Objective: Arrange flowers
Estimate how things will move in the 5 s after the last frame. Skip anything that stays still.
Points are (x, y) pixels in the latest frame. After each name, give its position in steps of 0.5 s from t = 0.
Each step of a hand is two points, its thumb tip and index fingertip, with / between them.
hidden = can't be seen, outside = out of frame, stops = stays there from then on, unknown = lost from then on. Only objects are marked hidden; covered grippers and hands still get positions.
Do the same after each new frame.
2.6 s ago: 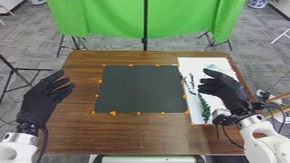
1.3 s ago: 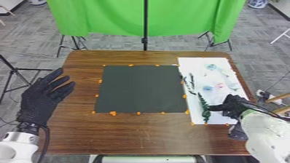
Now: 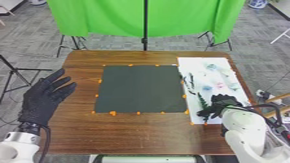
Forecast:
green fern leaf: (204, 108) (203, 109) (202, 109) (201, 110) (179, 99) (158, 89) (139, 84) (130, 96) (125, 97) stops
left: (73, 90)/(76, 84) (73, 90)/(76, 84) (73, 90)/(76, 84) (71, 90)/(73, 84) (60, 93)/(63, 87) (49, 96)/(52, 90) (44, 98)/(47, 92) (60, 94)/(62, 88) (71, 91)/(72, 85) (72, 94)/(74, 88) (73, 98)/(76, 92)
right: (198, 114)/(212, 104) (198, 115)/(201, 110) (197, 116)/(197, 110) (198, 117)/(199, 112) (177, 106)/(177, 100) (156, 94)/(155, 89) (137, 87)/(135, 82) (127, 98)/(127, 92) (121, 101)/(120, 94) stops

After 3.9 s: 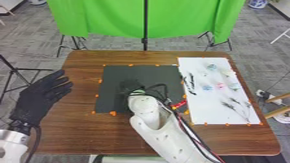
green fern leaf: (125, 97) (124, 98) (124, 98) (123, 98) (120, 98) (118, 98) stops
left: (71, 90)/(72, 84) (72, 94)/(74, 87) (73, 97)/(76, 91) (82, 91)/(84, 85) (86, 86)/(89, 80) (88, 86)/(90, 80) (87, 87)/(92, 83) (85, 89)/(91, 87) (77, 92)/(82, 88) (69, 98)/(71, 93) (67, 97)/(70, 92)
right: (121, 101)/(121, 94) (121, 101)/(120, 94) (121, 101)/(120, 94) (120, 101)/(119, 94) (117, 102)/(116, 95) (115, 102)/(114, 96) (112, 100)/(114, 94) (105, 97)/(115, 89) (107, 91)/(120, 80) (151, 68)/(166, 62) (221, 77)/(235, 79)

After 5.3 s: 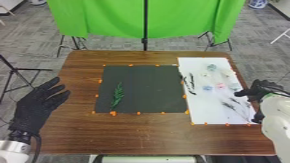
branching sprig with olive tufts: (237, 108) (237, 108) (238, 109) (240, 109) (236, 101) (202, 86) (152, 86) (137, 94) (134, 98) stops
right: (235, 94)/(250, 91) (237, 114)/(251, 105) (237, 114)/(250, 106) (237, 113)/(244, 107) (237, 105)/(242, 101) (208, 91)/(212, 87) (157, 89)/(160, 85) (141, 96)/(142, 91) (136, 100)/(138, 94) (132, 100)/(137, 93) (132, 87)/(142, 82)

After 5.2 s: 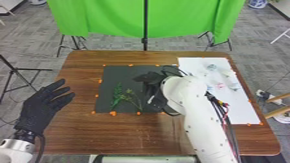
dark green forked sprig: (188, 84) hidden (188, 84) (188, 84) (191, 82) (191, 83) (191, 86) (183, 87) (175, 85) (169, 97) (164, 100)
right: (133, 79)/(146, 77) (152, 84)/(161, 75) (180, 84)/(189, 77) (182, 84)/(189, 78) (187, 83)/(190, 78) (188, 84)/(190, 80) (188, 86)/(190, 81) (185, 82)/(188, 78) (181, 76)/(184, 72) (174, 96)/(176, 91) (167, 99)/(169, 94)

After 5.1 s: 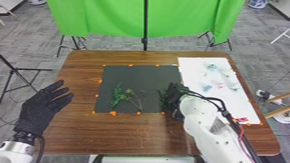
light blue flower with yellow centre: (208, 88) (208, 88) (208, 88) hidden hidden (207, 91) (203, 92) (200, 93) (198, 93) (196, 92) (195, 92)
left: (71, 100)/(73, 95) (71, 101)/(74, 95) (71, 101)/(74, 95) (70, 101)/(74, 95) (70, 101)/(73, 95) (69, 101)/(72, 95) (69, 101)/(72, 95) (68, 100)/(71, 95) (66, 99)/(69, 94) (65, 99)/(68, 93) (63, 98)/(67, 92)
right: (166, 99)/(168, 94) (160, 98)/(163, 92) (159, 96)/(165, 89) (163, 87)/(171, 80) (181, 87)/(187, 78) (206, 96)/(208, 85) (204, 96)/(206, 87) (202, 96)/(204, 87) (200, 96)/(202, 84) (198, 95)/(200, 82) (193, 93)/(194, 86)

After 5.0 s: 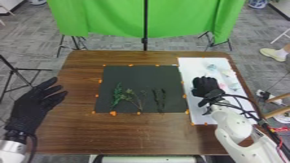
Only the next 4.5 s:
light blue flower with yellow centre: (195, 92) (176, 85) (134, 74) (101, 85) hidden (103, 97) (102, 103) stops
left: (63, 98)/(67, 92) (50, 97)/(53, 91) (41, 99)/(44, 92) (53, 95)/(55, 87) (60, 89)/(61, 82) (60, 90)/(63, 84) (59, 92)/(62, 86) (55, 97)/(58, 91) (51, 101)/(54, 95) (52, 101)/(55, 95)
right: (193, 93)/(194, 86) (175, 86)/(176, 80) (134, 77)/(133, 70) (99, 90)/(95, 80) (97, 94)/(90, 81) (100, 94)/(95, 81) (102, 91)/(99, 78) (121, 77)/(120, 62) (190, 66)/(192, 53) (215, 85)/(217, 73)

